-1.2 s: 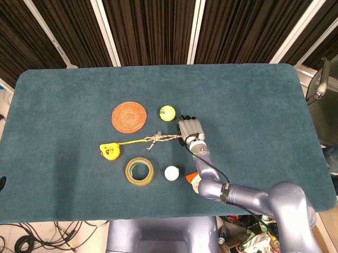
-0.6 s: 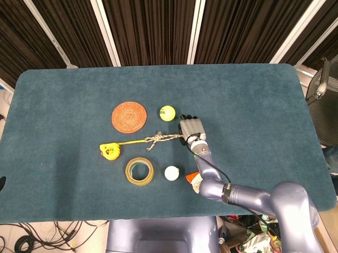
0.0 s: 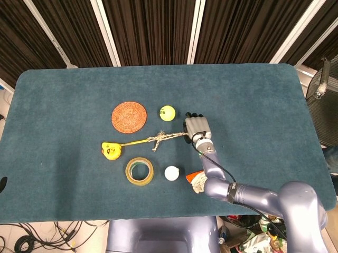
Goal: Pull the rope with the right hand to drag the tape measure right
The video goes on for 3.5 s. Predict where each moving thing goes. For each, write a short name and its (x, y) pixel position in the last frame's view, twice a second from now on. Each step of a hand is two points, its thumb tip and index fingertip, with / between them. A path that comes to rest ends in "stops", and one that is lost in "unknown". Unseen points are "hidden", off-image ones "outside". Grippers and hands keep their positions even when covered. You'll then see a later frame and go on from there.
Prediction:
yellow tape measure: (112, 151) (133, 150) (179, 150) (213, 152) (221, 153) stops
knotted beige rope: (166, 137) (189, 135) (235, 131) (270, 128) (265, 127) (240, 128) (226, 129) (226, 129)
right robot hand: (185, 125)/(188, 119) (211, 119)/(214, 114) (259, 114)/(263, 109) (297, 110)/(302, 106) (286, 109)/(291, 103) (254, 122)/(256, 104) (254, 150)/(256, 114) (274, 183)/(279, 147)

